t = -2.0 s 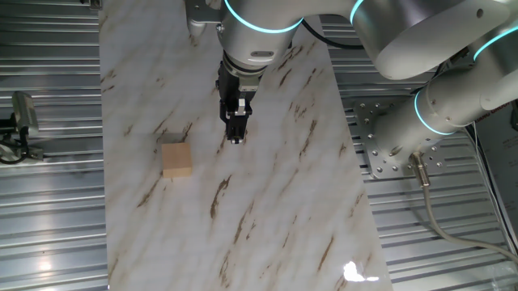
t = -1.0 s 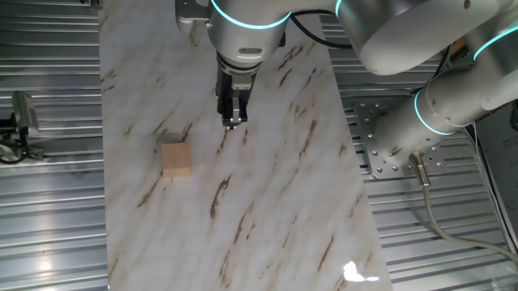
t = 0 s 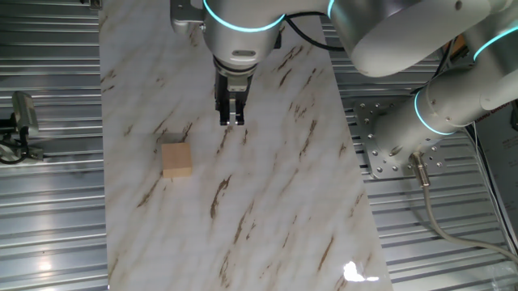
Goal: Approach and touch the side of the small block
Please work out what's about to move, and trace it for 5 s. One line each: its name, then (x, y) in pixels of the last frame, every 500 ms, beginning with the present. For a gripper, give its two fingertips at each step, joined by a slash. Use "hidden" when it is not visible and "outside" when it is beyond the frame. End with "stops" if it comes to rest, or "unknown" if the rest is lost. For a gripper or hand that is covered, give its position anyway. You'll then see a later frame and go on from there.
gripper: (225, 120)/(225, 120) (223, 133)/(223, 133) (221, 139)/(221, 139) (220, 144)/(220, 144) (220, 147)/(220, 147) (224, 146)/(224, 146) (221, 146)/(221, 146) (212, 150)/(212, 150) stops

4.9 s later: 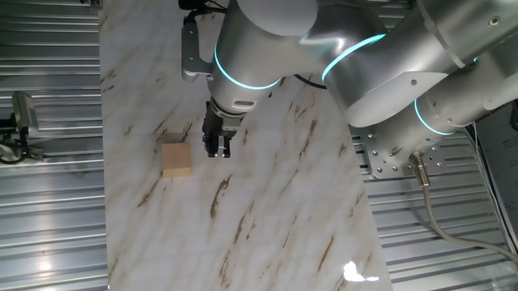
gripper: (209, 148)/(209, 148) (210, 148)/(210, 148) (210, 148)/(210, 148) (210, 148)/(210, 148) (210, 148)/(210, 148) (211, 148)/(211, 148) (210, 148)/(210, 148) (207, 151)/(207, 151) (205, 155)/(205, 155) (202, 156)/(202, 156) (198, 157)/(198, 157)

